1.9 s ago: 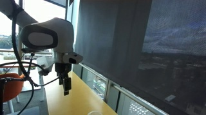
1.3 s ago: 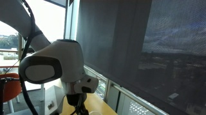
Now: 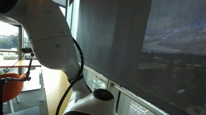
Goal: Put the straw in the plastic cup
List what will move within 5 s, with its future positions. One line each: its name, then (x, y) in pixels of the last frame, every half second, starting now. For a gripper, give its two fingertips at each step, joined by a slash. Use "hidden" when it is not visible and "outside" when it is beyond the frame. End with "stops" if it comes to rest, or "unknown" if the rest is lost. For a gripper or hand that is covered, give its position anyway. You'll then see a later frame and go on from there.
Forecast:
clear plastic straw: hidden hidden hidden hidden hidden hidden (65, 109) (66, 102) (75, 106) (79, 108) (83, 110)
gripper: outside outside outside outside outside outside (65, 111)/(65, 109) (74, 106)/(73, 105) (81, 109)/(81, 107) (84, 113)/(84, 111) outside/(85, 114)

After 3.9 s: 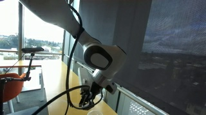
clear plastic straw: (74, 106) (78, 108) (83, 110) (83, 110) (80, 108) (79, 105) (78, 107) (80, 108) (82, 108) (83, 108) (84, 107)
gripper: (80, 108)/(80, 107) (83, 112)/(83, 110) outside/(85, 114) (83, 113)/(83, 111) (83, 111)/(83, 109) (82, 107)/(82, 105) (81, 111)/(81, 109) (82, 113)/(82, 111) (84, 113)/(84, 111) (84, 113)/(84, 111) (85, 111)/(85, 109)

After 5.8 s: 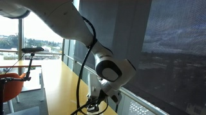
clear plastic straw: (84, 105) (81, 108) (81, 109) (82, 110) (85, 109) (85, 110) (85, 110) (85, 110) (85, 110) (84, 108) (85, 106)
gripper: (85, 109)/(85, 107) (82, 113)/(82, 111) (83, 114)/(83, 112) (84, 114)/(84, 112) (86, 113)/(86, 111) (85, 114)/(85, 112) (86, 114)/(86, 112) outside/(86, 114) (85, 114)/(85, 112) (85, 111)/(85, 109) (87, 111)/(87, 109)

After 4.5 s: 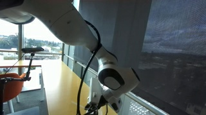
gripper: (85, 111)/(85, 110) (87, 111)/(87, 109) (86, 109)/(87, 108) (86, 109)/(87, 107) (87, 109)/(87, 108) (87, 111)/(88, 109) (89, 111)/(89, 109) (90, 114)/(93, 103) (87, 110)/(90, 95) (81, 99)/(79, 87) (85, 94)/(77, 85)

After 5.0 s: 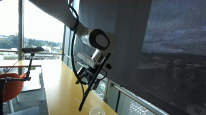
gripper: (85, 94)/(77, 85) (83, 100)/(71, 93) (84, 95)/(71, 94) (86, 95)/(73, 96) (86, 96)/(73, 98) (88, 98)/(74, 99) (95, 95)/(81, 97) (92, 92)/(79, 94) (87, 95)/(73, 97) (87, 98)/(73, 100) (92, 97)/(78, 99)

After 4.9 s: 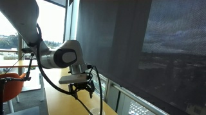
gripper: (91, 98)/(78, 99) (91, 96)/(78, 97) (88, 94)/(75, 96) (87, 97)/(74, 98) (89, 97)/(76, 99) (93, 98)/(79, 99) (102, 96)/(88, 98) (111, 92)/(96, 94) (105, 90)/(91, 92) (97, 94)/(84, 95) (96, 99)/(82, 100)

